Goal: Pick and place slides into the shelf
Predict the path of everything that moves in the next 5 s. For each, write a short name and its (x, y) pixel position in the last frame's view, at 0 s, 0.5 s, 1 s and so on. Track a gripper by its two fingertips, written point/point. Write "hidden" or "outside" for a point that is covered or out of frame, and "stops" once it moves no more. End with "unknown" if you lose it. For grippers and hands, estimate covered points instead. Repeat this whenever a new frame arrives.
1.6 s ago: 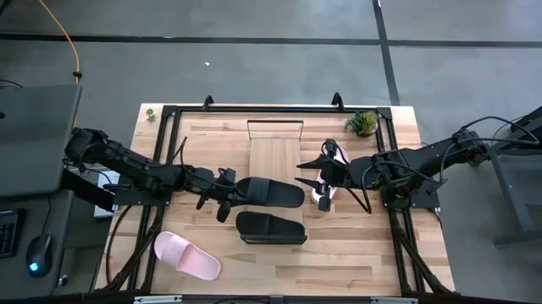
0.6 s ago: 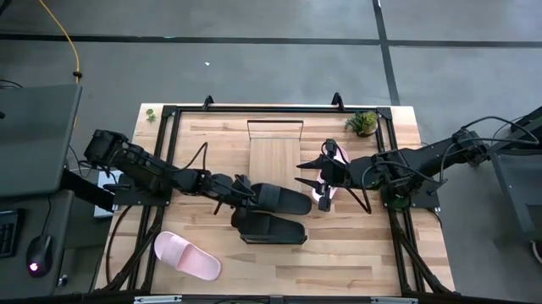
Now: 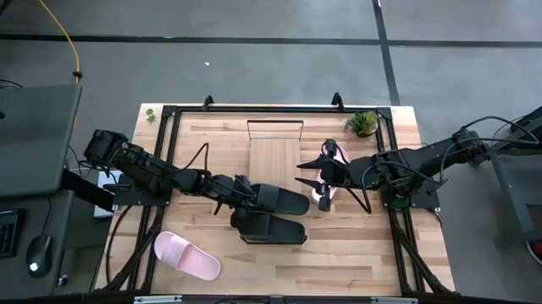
robot's left gripper: (261, 208)/(261, 208) (259, 210)/(259, 210) (259, 209)/(259, 209) (258, 208)/(258, 214) (257, 208)/(257, 215) (256, 207)/(256, 216) (254, 207)/(253, 217) (248, 204)/(248, 214) (246, 197)/(243, 209) (237, 188)/(232, 201) (230, 184)/(224, 197)

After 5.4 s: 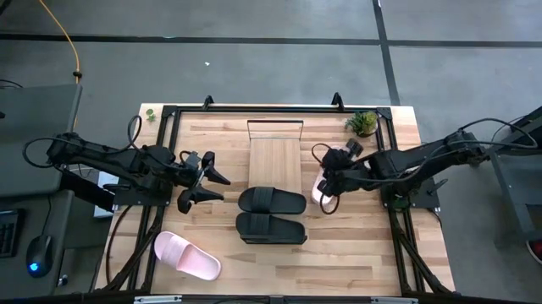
robot's right gripper: (320, 165)/(325, 158) (318, 169)/(322, 162) (320, 172)/(324, 165) (318, 176)/(323, 169) (317, 177)/(321, 170) (323, 176)/(327, 170) (327, 183)/(331, 177) (324, 178)/(328, 171) (324, 175)/(328, 169) (328, 175)/(332, 169) (333, 171)/(337, 165)

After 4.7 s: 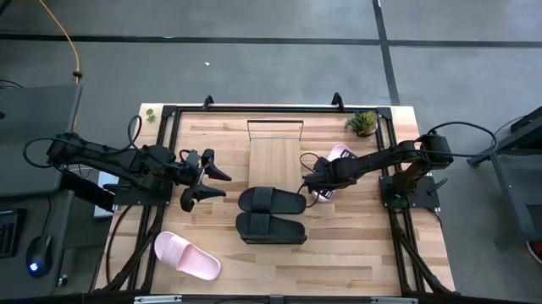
pink slide sandal: (332, 173) (332, 173) (333, 172) (333, 172) (334, 172) (333, 173) (331, 174) (329, 175) (321, 176) (315, 170) (312, 165)
robot's left gripper: (231, 180)/(226, 193) (231, 180)/(226, 193) (231, 180)/(226, 193) (231, 180)/(226, 193) (232, 177)/(228, 190) (236, 177)/(233, 190) (237, 174)/(235, 188) (239, 176)/(237, 189) (245, 179)/(243, 192) (245, 179)/(243, 194) (237, 181)/(238, 196)
robot's right gripper: (332, 174)/(337, 168) (335, 170)/(340, 164) (341, 168)/(345, 163) (338, 168)/(343, 163) (342, 166)/(342, 166) (344, 166)/(344, 166) (348, 167)/(348, 167) (340, 163)/(340, 163) (332, 163)/(332, 163) (325, 158)/(325, 158) (319, 158)/(319, 158)

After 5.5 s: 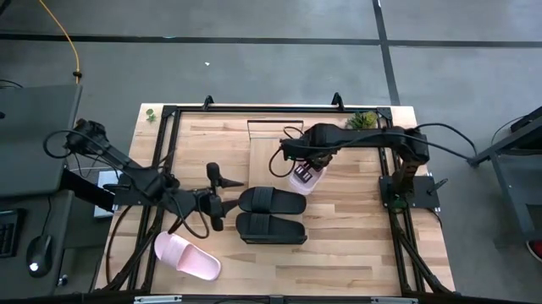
pink slide sandal: (310, 165) (292, 164) (285, 169) (285, 169) (284, 170) (284, 170) (284, 173) (284, 176) (284, 178) (283, 181) (279, 183)
robot's left gripper: (245, 184)/(246, 199) (245, 179)/(247, 193) (246, 181)/(248, 196) (254, 192)/(254, 207) (258, 189)/(259, 204) (270, 191)/(269, 205) (271, 190)/(271, 204) (270, 192)/(270, 206) (270, 193)/(270, 206) (272, 195)/(272, 209) (271, 201)/(271, 215)
robot's right gripper: (318, 164)/(318, 164) (299, 156)/(299, 156) (293, 162)/(293, 162) (292, 163)/(292, 163) (291, 164)/(291, 164) (290, 165)/(290, 165) (292, 167)/(292, 167) (292, 170)/(292, 170) stops

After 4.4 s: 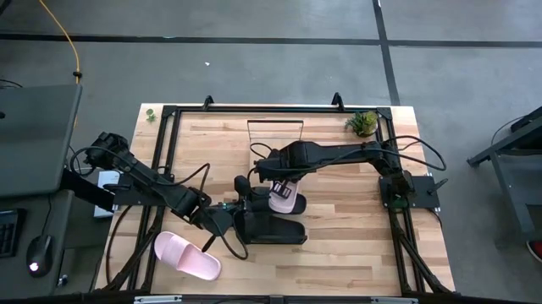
pink slide sandal: (284, 181) (279, 183) (275, 185) (271, 187) (266, 195) (264, 197) (262, 196) (255, 191) (251, 194) (241, 218) (234, 236)
robot's left gripper: (272, 194)/(272, 208) (272, 200)/(271, 214) (269, 203)/(268, 217) (263, 194)/(264, 207) (262, 193)/(262, 206) (263, 197)/(263, 206) (261, 200)/(261, 203) (254, 196)/(254, 199) (251, 199)/(250, 201) (238, 221)/(237, 223) (222, 248)/(222, 249)
robot's right gripper: (291, 172)/(291, 172) (291, 172)/(291, 172) (286, 173)/(286, 173) (272, 174)/(272, 174) (267, 176)/(267, 176) (264, 178)/(264, 178) (264, 181)/(264, 181) (264, 187)/(265, 179) (254, 188)/(253, 177) (262, 187)/(258, 178) (257, 198)/(251, 190)

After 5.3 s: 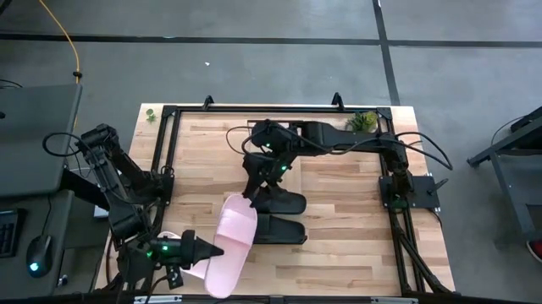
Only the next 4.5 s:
pink slide sandal: (231, 246) (233, 248) (236, 253) (231, 258) (229, 257) (229, 256) (233, 254) (234, 250) (235, 240) (235, 228)
robot's left gripper: (223, 254)/(223, 254) (223, 257)/(223, 257) (231, 258)/(231, 259) (221, 268)/(221, 268) (222, 265)/(221, 266) (222, 264)/(222, 264) (230, 256)/(229, 257) (231, 251)/(230, 252) (232, 240)/(231, 245) (230, 220)/(231, 233)
robot's right gripper: (251, 206)/(245, 198) (252, 224)/(245, 216) (252, 241)/(245, 232) (245, 238)/(240, 229) (243, 232)/(238, 222) (245, 238)/(239, 229) (244, 244)/(238, 235) (237, 235)/(237, 234) (235, 227)/(235, 227) (235, 210)/(235, 210)

